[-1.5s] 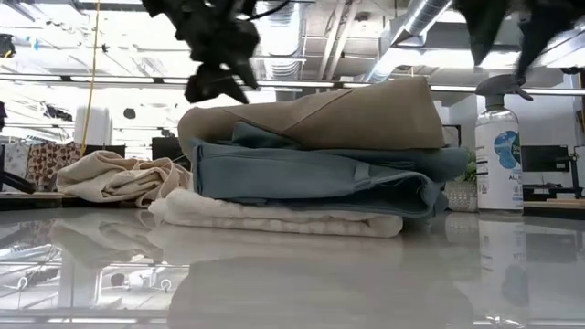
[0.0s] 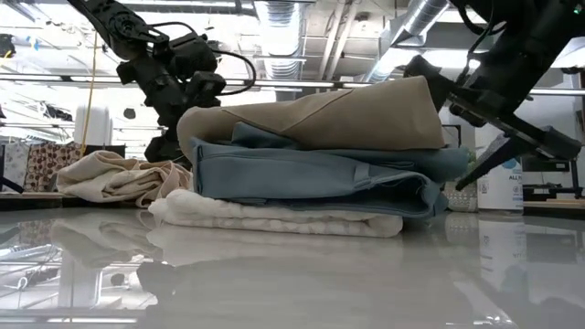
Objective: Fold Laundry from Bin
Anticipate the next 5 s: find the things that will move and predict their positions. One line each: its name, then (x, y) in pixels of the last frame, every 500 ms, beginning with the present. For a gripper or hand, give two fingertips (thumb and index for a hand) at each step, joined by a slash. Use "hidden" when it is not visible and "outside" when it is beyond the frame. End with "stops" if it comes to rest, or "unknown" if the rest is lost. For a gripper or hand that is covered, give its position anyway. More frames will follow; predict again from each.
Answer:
folded tan trousers: (315, 121) (315, 120) (315, 119) (315, 118) (314, 119) (314, 119) (311, 121) (301, 118) (297, 111) (292, 104) (289, 93)
folded blue trousers: (323, 175) (323, 175) (323, 175) (323, 175) (323, 175) (323, 176) (320, 176) (310, 171) (308, 162) (305, 154) (302, 142)
folded white garment: (274, 216) (274, 216) (274, 216) (274, 216) (274, 216) (274, 216) (274, 216) (271, 214) (278, 203) (286, 192) (291, 177)
robot's left gripper: (206, 168)/(222, 146) (199, 172)/(221, 151) (187, 195)/(221, 169) (209, 165)/(232, 126) (217, 166)/(241, 132) (219, 205)/(247, 173) (230, 220)/(262, 186) (245, 233)/(274, 199) (264, 207)/(272, 197) (274, 162)/(279, 153) (291, 124)/(295, 115)
robot's right gripper: (405, 157)/(451, 188) (406, 160)/(455, 190) (399, 156)/(451, 190) (395, 153)/(451, 191) (395, 153)/(450, 190) (397, 158)/(453, 194) (362, 206)/(416, 249) (336, 217)/(377, 256) (334, 221)/(347, 235) (322, 160)/(333, 171) (313, 135)/(324, 143)

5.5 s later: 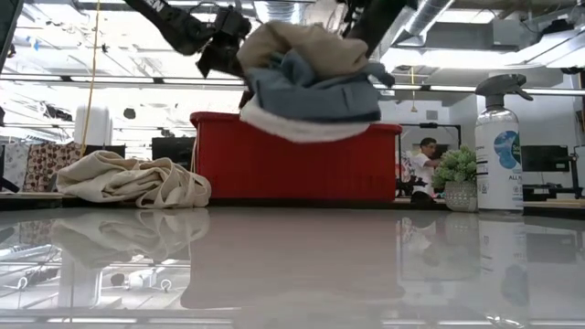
folded tan trousers: (303, 52) (305, 42) (302, 78) (301, 111) hidden hidden hidden hidden hidden hidden hidden
folded blue trousers: (315, 92) (315, 81) (299, 101) hidden hidden hidden hidden hidden hidden hidden hidden
folded white garment: (303, 123) (300, 101) (288, 112) hidden hidden hidden hidden hidden hidden hidden hidden
hand on the left: outside outside outside outside (195, 14)/(161, 54) (156, 45)/(119, 60) (117, 77)/(78, 66) (99, 85)/(69, 70) (122, 37)/(105, 42) outside (175, 7)/(161, 25)
hand on the right: outside outside outside outside outside outside (457, 14)/(505, 71) (480, 7)/(521, 69) (488, 1)/(516, 37) outside outside
robot's left gripper: (307, 73)/(309, 65) (297, 54)/(298, 46) (296, 74)/(297, 68) (295, 129)/(297, 124) (296, 150)/(299, 145) (279, 158)/(283, 154) (269, 166)/(279, 157) (261, 168)/(275, 156) (258, 150)/(268, 137) (282, 113)/(285, 97) (290, 126)/(290, 126)
robot's right gripper: (314, 94)/(324, 101) (317, 66)/(324, 74) (300, 81)/(303, 88) (311, 128)/(314, 134) (300, 149)/(305, 155) (306, 156)/(312, 161) (312, 163)/(321, 169) (317, 161)/(331, 173) (327, 145)/(340, 156) (311, 111)/(319, 124) (304, 120)/(304, 120)

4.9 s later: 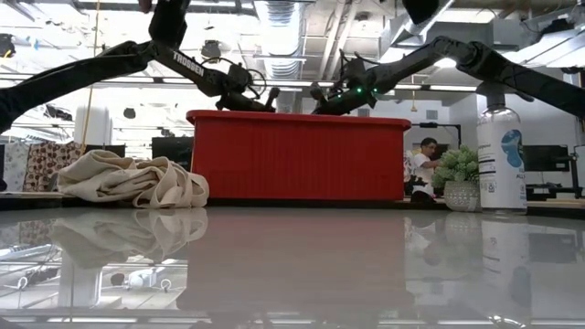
hand on the left: (174, 2)/(165, 20) (180, 27)/(148, 44) (147, 60)/(112, 55) (115, 87)/(85, 67) outside outside outside outside outside outside outside
hand on the right: outside outside (410, 55)/(462, 69) (413, 40)/(464, 60) outside outside outside outside outside outside outside
robot's left gripper: (290, 121)/(291, 120) (291, 143)/(291, 143) (284, 155)/(284, 155) (271, 171)/(271, 171) (274, 154)/(274, 154) (276, 90)/(279, 85) outside outside outside outside outside
robot's right gripper: (304, 117)/(305, 118) (308, 142)/(308, 142) (306, 164)/(306, 164) (309, 173)/(309, 173) (309, 153)/(311, 154) (328, 85)/(331, 87) outside outside outside outside outside

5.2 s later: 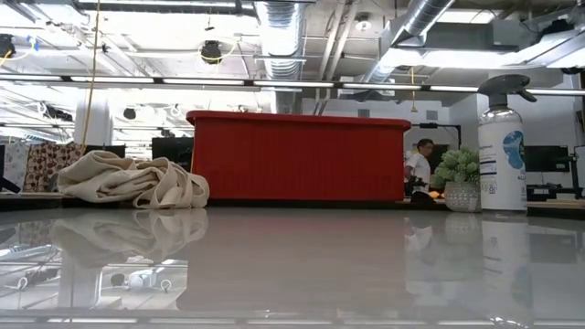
robot's left gripper: outside outside (153, 20)/(152, 19) (152, 42)/(151, 40) (141, 93)/(140, 92) (127, 107)/(126, 105) stops
robot's right gripper: outside outside (479, 14)/(475, 18) (471, 74)/(468, 76) (469, 90)/(466, 91) stops

